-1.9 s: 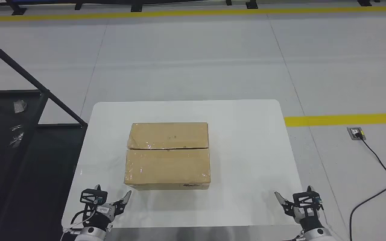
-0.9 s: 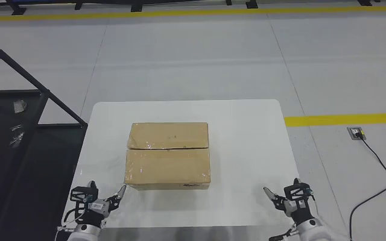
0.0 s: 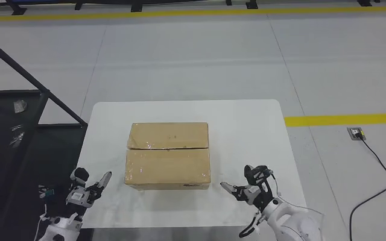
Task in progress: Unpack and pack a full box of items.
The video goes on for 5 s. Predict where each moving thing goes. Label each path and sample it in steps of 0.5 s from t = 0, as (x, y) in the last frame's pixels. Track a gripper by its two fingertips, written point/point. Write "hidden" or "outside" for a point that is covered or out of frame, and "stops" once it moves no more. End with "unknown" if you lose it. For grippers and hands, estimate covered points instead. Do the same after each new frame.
robot's left gripper: (80, 169)/(112, 174) (90, 150)/(112, 159) (88, 159)/(102, 167) (91, 161)/(104, 165) (99, 166)/(111, 179) (108, 184)/(126, 202) (108, 184)/(128, 201) stops
robot's right gripper: (220, 185)/(246, 167) (229, 154)/(227, 151) (219, 149)/(212, 152) (215, 147)/(203, 151) (211, 197)/(200, 188) (205, 193)/(195, 186) (214, 164)/(197, 166) (201, 140)/(196, 155) (203, 116)/(197, 131) (194, 98)/(198, 109) (191, 100)/(202, 109)

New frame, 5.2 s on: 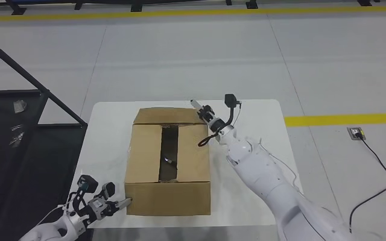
robot's left gripper: (111, 185)/(132, 201) (96, 177)/(115, 193) (85, 176)/(102, 189) (91, 175)/(108, 192) (108, 170)/(133, 193) (95, 161)/(120, 172) (72, 172)/(98, 175) (76, 177)/(102, 178) (52, 161)/(78, 170) (128, 157)/(147, 182) (138, 160)/(156, 184)
robot's right gripper: (191, 101)/(203, 109) (174, 117)/(179, 126) (151, 141)/(167, 152) (149, 129)/(153, 146) (135, 129)/(138, 146) (128, 138)/(126, 154) (144, 148)/(137, 152) (157, 147)/(152, 147) (168, 162)/(165, 151) (219, 179)/(209, 157) (220, 179)/(210, 157)

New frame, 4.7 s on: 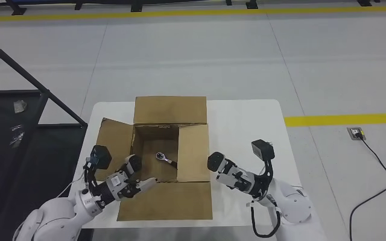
robot's left gripper: (138, 157)/(157, 182) (150, 167)/(162, 181) (176, 168)/(187, 168) (181, 162)/(186, 163) (190, 154)/(195, 157) (213, 147)/(223, 150) (224, 154)/(244, 159) (224, 155)/(245, 158) (214, 147)/(225, 149) (121, 140)/(107, 142) (90, 157)/(62, 163)
robot's right gripper: (220, 179)/(210, 157) (220, 177)/(211, 155) (254, 187)/(240, 163) (256, 190)/(241, 164) (263, 189)/(247, 164) (291, 200)/(270, 168) (299, 201)/(277, 169) (296, 196)/(274, 166) (307, 175)/(284, 151) (206, 160)/(220, 139) (164, 162)/(187, 140)

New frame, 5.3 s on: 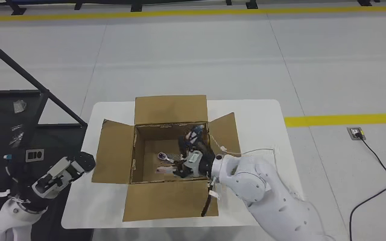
robot's left gripper: (92, 156)/(64, 161) (108, 161)/(90, 158) (111, 162)/(96, 155) (111, 162)/(97, 156) (112, 162)/(98, 156) (112, 159)/(99, 152) stops
robot's right gripper: (158, 172)/(181, 144) (166, 159)/(197, 142) (169, 164)/(198, 151) (174, 160)/(194, 153) (179, 154)/(185, 152) (171, 143)/(177, 140) (174, 147)/(181, 144) (175, 142)/(182, 139) (246, 137)/(254, 137) (263, 148)/(269, 149) (263, 152)/(269, 153)

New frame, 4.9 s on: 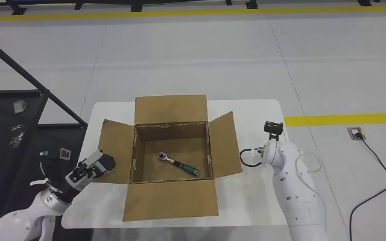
robot's left gripper: (112, 159)/(99, 152) (112, 159)/(99, 152) (112, 159)/(99, 152) (110, 157)/(97, 149) (82, 155)/(58, 146) (80, 158)/(56, 151) (81, 159)/(60, 150) (93, 181)/(79, 174) (99, 179)/(95, 174) (105, 171)/(105, 171) (107, 167)/(107, 167)
robot's right gripper: (262, 151)/(268, 153) (262, 152)/(268, 154) (255, 141)/(281, 149) (205, 118)/(247, 107) (153, 161)/(180, 134) (162, 175)/(186, 152) (162, 172)/(188, 153) (151, 162)/(178, 144) (154, 164)/(181, 144) (163, 174)/(188, 153) (165, 186)/(186, 162)

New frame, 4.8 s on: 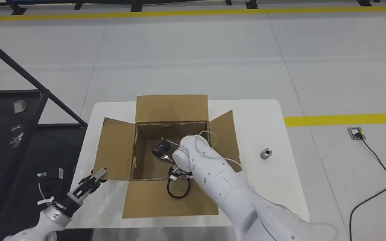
green-handled ratchet wrench: (180, 163) (180, 166) (181, 167) (182, 167) (182, 168) (183, 167) (176, 160) (183, 153) (189, 146) (196, 141) (201, 142)
robot's left gripper: (106, 168)/(106, 168) (106, 167)/(106, 167) (107, 169)/(107, 169) (109, 170)/(109, 170) (109, 171)/(109, 171) (109, 170)/(109, 170) (110, 171)/(110, 171) (101, 171)/(96, 168) (97, 172)/(90, 168) (92, 166)/(85, 162) (90, 155)/(86, 149)
robot's right gripper: (165, 182)/(188, 160) (162, 187)/(184, 162) (165, 177)/(189, 156) (171, 172)/(186, 160) (174, 173)/(184, 164) (179, 169)/(181, 167) (165, 156)/(166, 155) (162, 156)/(163, 154) (173, 157)/(174, 156) (193, 137)/(196, 135) (194, 140)/(196, 139)

